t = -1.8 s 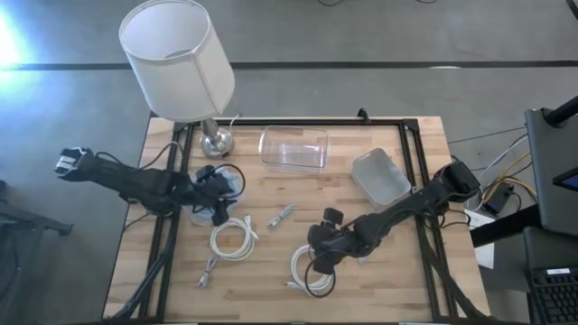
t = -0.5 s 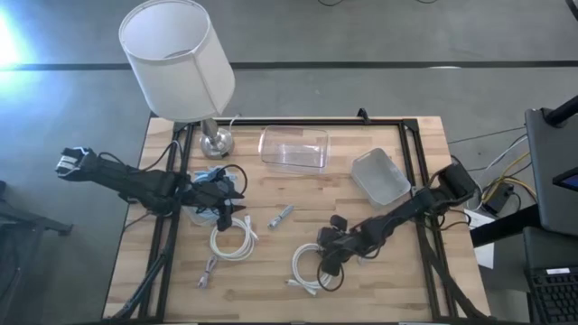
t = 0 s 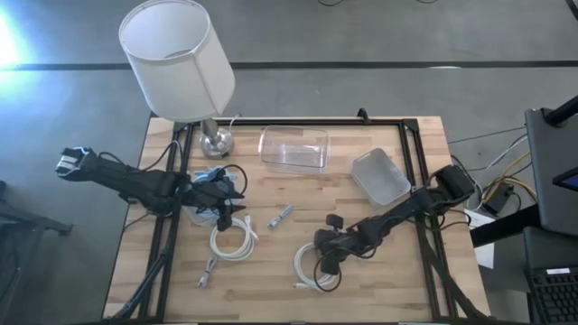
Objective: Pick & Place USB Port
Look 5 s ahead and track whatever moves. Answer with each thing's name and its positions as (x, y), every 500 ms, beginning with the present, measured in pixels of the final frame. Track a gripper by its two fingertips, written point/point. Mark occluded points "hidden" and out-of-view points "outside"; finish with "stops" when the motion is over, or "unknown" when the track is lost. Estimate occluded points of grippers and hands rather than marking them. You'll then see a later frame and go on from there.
coiled white cable: (314, 266) (306, 242) (299, 214) (297, 172) (298, 146) (296, 142) (297, 150) stops
robot's left gripper: (243, 196)/(245, 205) (243, 196)/(245, 205) (243, 196)/(245, 205) (243, 196)/(245, 205) (243, 196)/(245, 205) (243, 196)/(245, 205) (243, 196)/(245, 205) (243, 196)/(245, 205) (243, 196)/(245, 205) (243, 206)/(243, 215) (246, 228)/(245, 237)
robot's right gripper: (316, 248)/(316, 246) (306, 233)/(307, 232) (298, 194)/(298, 193) (302, 151)/(302, 149) (303, 122)/(303, 121) (297, 123)/(297, 121) (300, 135)/(301, 134) (303, 140)/(304, 136) (300, 141)/(303, 133) (294, 145)/(297, 136) (287, 156)/(289, 147)

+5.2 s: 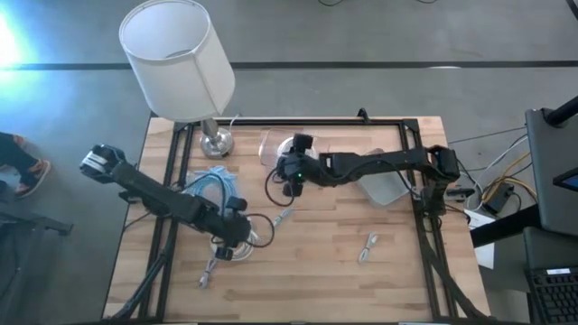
coiled white cable: (233, 239) (233, 239) (233, 239) (241, 240) (252, 234) (260, 222) (266, 214) (268, 213) (270, 212) (275, 208) (284, 188)
robot's left gripper: (248, 229)/(246, 238) (243, 223)/(241, 232) (242, 220)/(240, 229) (246, 225)/(246, 226) (257, 211)/(257, 213) (264, 192)/(264, 194) (266, 188)/(267, 190) (270, 190)/(270, 192) (270, 191)/(271, 194) (271, 194)/(273, 201) (272, 207)/(273, 216)
robot's right gripper: (281, 164)/(284, 154) (286, 186)/(288, 176) (288, 194)/(290, 184) (289, 194)/(291, 185) (288, 210)/(290, 200) (280, 210)/(283, 200) (275, 202)/(279, 192) (277, 199)/(280, 191) (280, 196)/(281, 193) (290, 194)/(291, 191) (294, 179)/(296, 177)

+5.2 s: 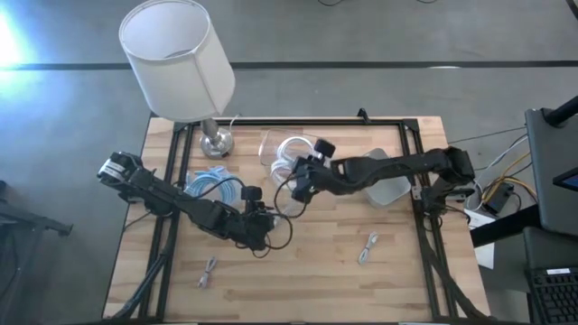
coiled white cable: (289, 178) (295, 154) (298, 154) (299, 159) stops
robot's right gripper: (298, 166)/(299, 163) (305, 136)/(306, 134) (305, 144)/(307, 142) (309, 150)/(312, 146) (309, 151)/(313, 143) (302, 156)/(307, 146) (313, 186)/(316, 175) (341, 222)/(342, 211) (367, 250)/(365, 239) stops

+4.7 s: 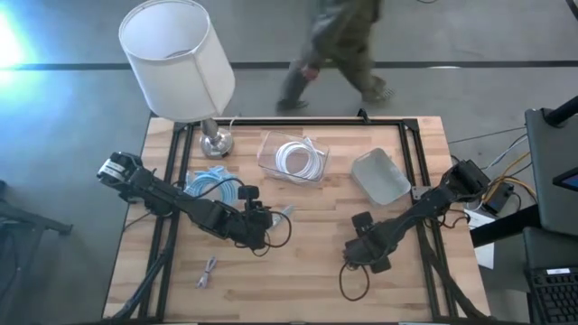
robot's right gripper: (367, 249)/(363, 239) (365, 248)/(364, 245) (358, 244)/(358, 244) (358, 216)/(358, 215) (372, 180)/(373, 180) (376, 181)/(377, 180) (381, 187)/(383, 186) (377, 187)/(382, 182) (359, 178)/(365, 172) (328, 194)/(331, 185) (307, 214)/(308, 204)

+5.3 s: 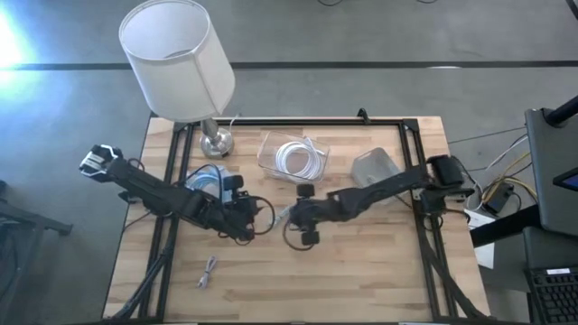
robot's left gripper: (260, 198)/(262, 205) (258, 200)/(260, 207) (257, 201)/(259, 208) (257, 201)/(259, 208) (257, 201)/(258, 208) (256, 201)/(258, 208) (257, 201)/(259, 208) (257, 201)/(259, 208) (257, 201)/(259, 208) (257, 201)/(259, 208) (253, 213)/(255, 220)
robot's right gripper: (292, 221)/(291, 211) (283, 219)/(281, 210) (283, 220)/(282, 214) (292, 217)/(292, 216) (306, 212)/(305, 211) (331, 197)/(332, 196) (362, 178)/(363, 177) (374, 177)/(375, 176) (374, 182)/(377, 179) (367, 180)/(373, 175) (343, 172)/(349, 166)

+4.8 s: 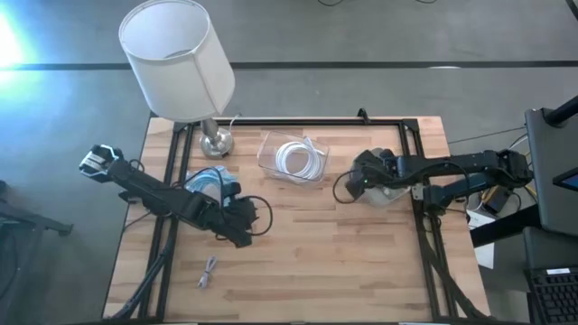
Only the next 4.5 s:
small lilac USB cable: (207, 272) (207, 272) (207, 272) hidden hidden (243, 236) (270, 228) (310, 221) (318, 213) (319, 211)
robot's left gripper: (256, 208)/(258, 215) (245, 230)/(246, 236) (221, 251)/(224, 256) (207, 262)/(211, 267) (213, 259)/(215, 261) (242, 237)/(242, 237) (268, 224)/(268, 225) (311, 219)/(311, 219) (319, 210)/(319, 210) (320, 206)/(320, 207)
robot's right gripper: (356, 174)/(363, 168) (331, 173)/(336, 166) (328, 180)/(333, 173) (329, 182)/(333, 174) (325, 180)/(329, 172) (321, 190)/(325, 182) (320, 214)/(321, 204) (323, 222)/(323, 213) (320, 215)/(321, 205) (319, 214)/(319, 204)

